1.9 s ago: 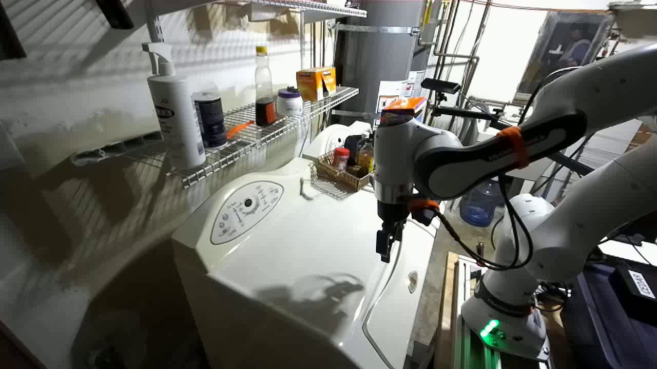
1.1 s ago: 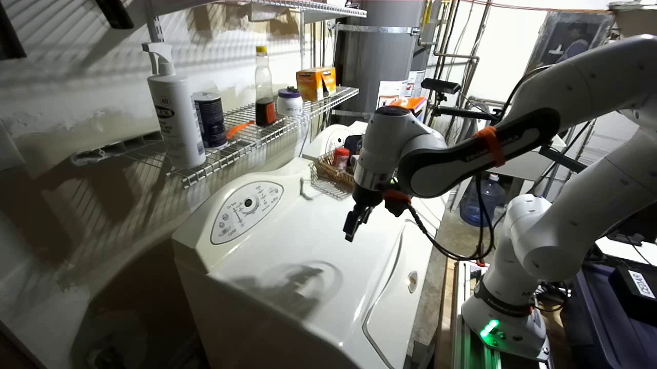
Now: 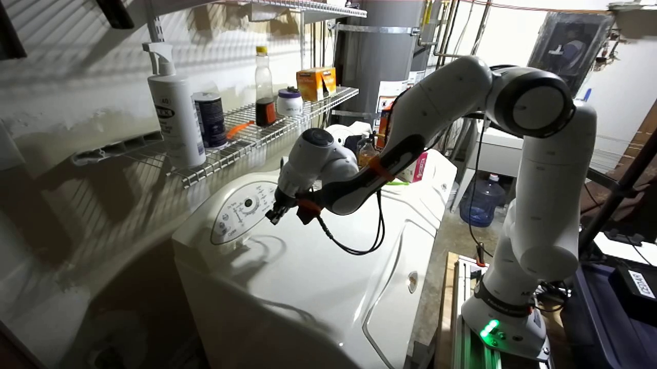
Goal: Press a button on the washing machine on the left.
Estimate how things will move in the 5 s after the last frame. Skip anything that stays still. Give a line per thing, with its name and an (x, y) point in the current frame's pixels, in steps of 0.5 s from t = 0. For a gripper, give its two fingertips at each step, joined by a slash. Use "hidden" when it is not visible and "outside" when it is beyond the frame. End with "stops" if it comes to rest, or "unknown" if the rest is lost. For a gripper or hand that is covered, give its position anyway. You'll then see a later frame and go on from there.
gripper: (274, 222)/(274, 222) (256, 226)/(256, 226) (258, 225)/(258, 225) (251, 229)/(250, 229) (247, 226)/(247, 227) stops

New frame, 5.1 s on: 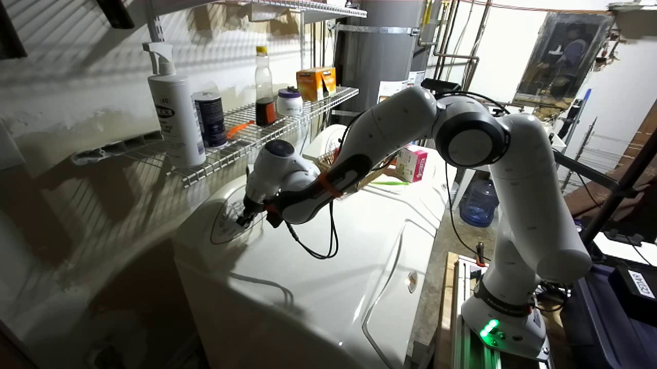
gripper: (245, 226)/(245, 226) (239, 213)/(239, 213) (242, 206)/(242, 206) (246, 214)/(246, 214) (248, 221)/(248, 221) stops

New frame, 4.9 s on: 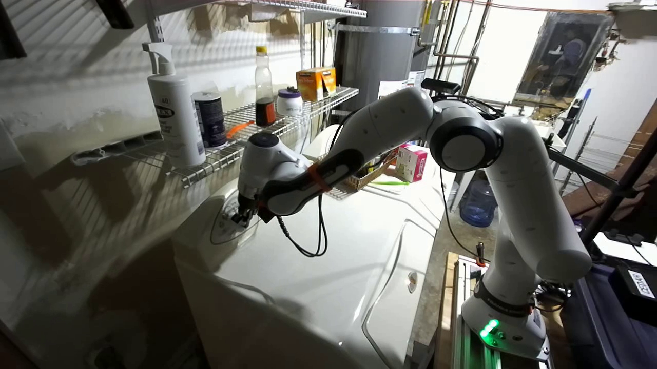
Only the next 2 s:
gripper: (245, 225)/(245, 225) (242, 225)/(241, 225) (260, 212)/(255, 215) (287, 177)/(270, 185) (297, 176)/(274, 187)

